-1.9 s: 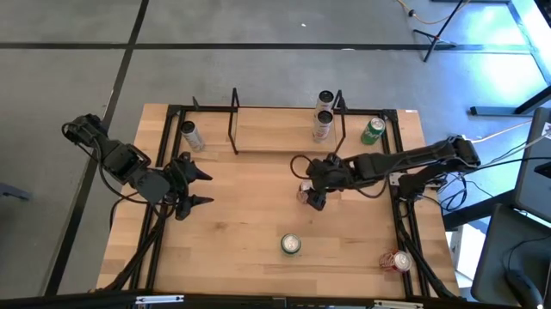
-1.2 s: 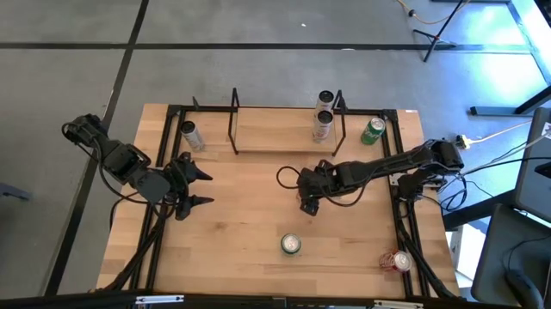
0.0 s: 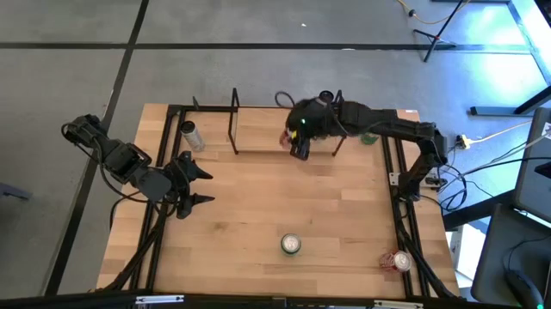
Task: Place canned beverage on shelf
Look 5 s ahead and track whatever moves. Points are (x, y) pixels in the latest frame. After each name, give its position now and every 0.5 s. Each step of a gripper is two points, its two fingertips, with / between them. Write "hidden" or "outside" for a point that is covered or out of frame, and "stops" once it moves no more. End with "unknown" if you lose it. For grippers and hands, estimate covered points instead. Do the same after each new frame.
red soda can: (288, 138) (297, 118) stops
robot's left gripper: (214, 179)/(215, 198) (215, 173)/(217, 191) (216, 169)/(219, 187) (216, 169)/(219, 186) (216, 172)/(218, 189) stops
robot's right gripper: (291, 138)/(295, 124) (295, 121)/(300, 109) (298, 119)/(301, 108) (295, 120)/(300, 103) (296, 140)/(300, 121) (321, 190)/(326, 168) (372, 227)/(384, 208) (399, 259)/(406, 237) (403, 271)/(407, 247) (398, 273)/(402, 250) (395, 272)/(398, 253)

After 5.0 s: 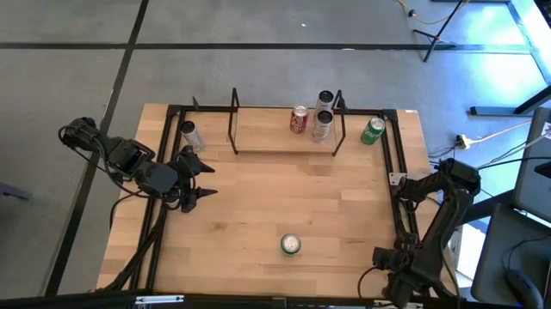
robot's right gripper: (395, 272)/(398, 253) (353, 246)/(353, 228) (320, 197)/(314, 181) (309, 198)/(302, 183) (311, 201)/(304, 181) (313, 194)/(317, 172) (299, 188)/(316, 176) (298, 194)/(314, 182) (297, 200)/(312, 187) (300, 197)/(308, 184) (295, 162)/(297, 146)

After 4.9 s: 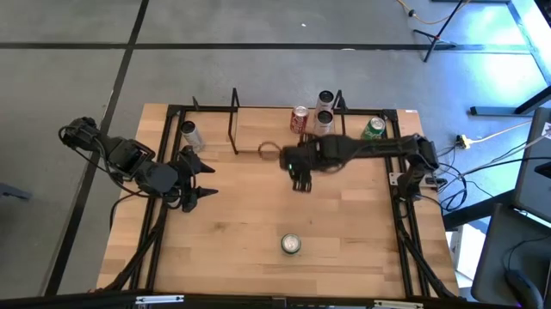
robot's left gripper: (216, 172)/(218, 190) (216, 172)/(218, 190) (216, 171)/(218, 189) (216, 171)/(218, 189) (216, 171)/(218, 189) (216, 171)/(218, 189) (216, 171)/(218, 189) (228, 176)/(230, 194) (264, 210)/(264, 229) (291, 231)/(290, 251) (293, 232)/(293, 251)
robot's right gripper: (295, 171)/(298, 156) (298, 142)/(299, 127) (298, 139)/(300, 125) (296, 139)/(300, 120) (298, 136)/(301, 119) (297, 138)/(299, 120) (298, 134)/(301, 116) (290, 189)/(293, 169) (312, 236)/(315, 215) (339, 266)/(343, 244) (347, 272)/(351, 251)

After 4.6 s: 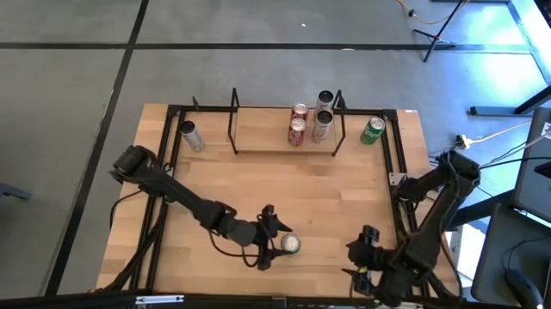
green soda can: (291, 245) (292, 245) (293, 246) (294, 247) (294, 248) (294, 248) (296, 242) (294, 223) (280, 172) (274, 135) (276, 122)
robot's left gripper: (293, 232)/(292, 251) (292, 233)/(293, 251) (293, 235)/(293, 254) (296, 235)/(296, 253) (296, 237)/(296, 257) (295, 234)/(297, 257) (295, 231)/(299, 250) (297, 224)/(302, 238) (274, 160)/(280, 173) (269, 118)/(273, 130) (275, 113)/(279, 124)
robot's right gripper: (342, 268)/(346, 247) (347, 272)/(351, 251) (346, 270)/(350, 249) (345, 270)/(350, 249) (345, 270)/(349, 249) (345, 269)/(349, 248) (344, 269)/(349, 248) (342, 266)/(347, 246) (329, 223)/(338, 205) (324, 185)/(336, 169) (324, 176)/(336, 160)

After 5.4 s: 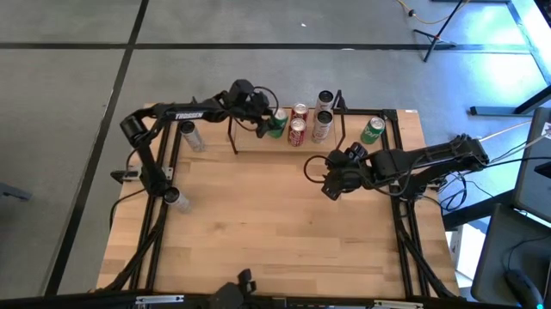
robot's left gripper: (277, 115)/(280, 125) (278, 112)/(281, 123) (278, 113)/(282, 123) (279, 114)/(283, 125) (277, 109)/(282, 123) (264, 90)/(271, 106) (259, 104)/(264, 121) stops
robot's right gripper: (324, 175)/(335, 159) (323, 175)/(335, 159) (323, 175)/(335, 159) (323, 175)/(335, 160) (323, 175)/(335, 160) (340, 151)/(355, 138) (363, 133)/(381, 125) (369, 127)/(387, 123) (368, 111)/(386, 112) (369, 119)/(386, 122) (370, 127)/(387, 130)

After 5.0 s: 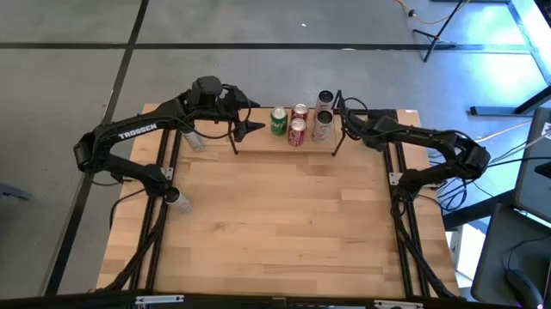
green soda can: hidden hidden (371, 137) (365, 150) (352, 167) (331, 177) (303, 175) (279, 148) (276, 135) stops
robot's left gripper: (260, 107)/(265, 124) (260, 107)/(265, 124) (260, 107)/(265, 124) (260, 107)/(265, 124) (262, 111)/(266, 128) (265, 134)/(270, 150) (240, 147)/(241, 166) (226, 144)/(225, 164) stops
robot's right gripper: (370, 127)/(387, 130) (370, 127)/(385, 131) (368, 131)/(381, 132) (361, 145)/(375, 144) (350, 164)/(362, 158) (331, 182)/(340, 171) (305, 179)/(314, 168) (275, 151)/(286, 142) (275, 132)/(288, 126) (275, 132)/(287, 125) (275, 133)/(291, 122)

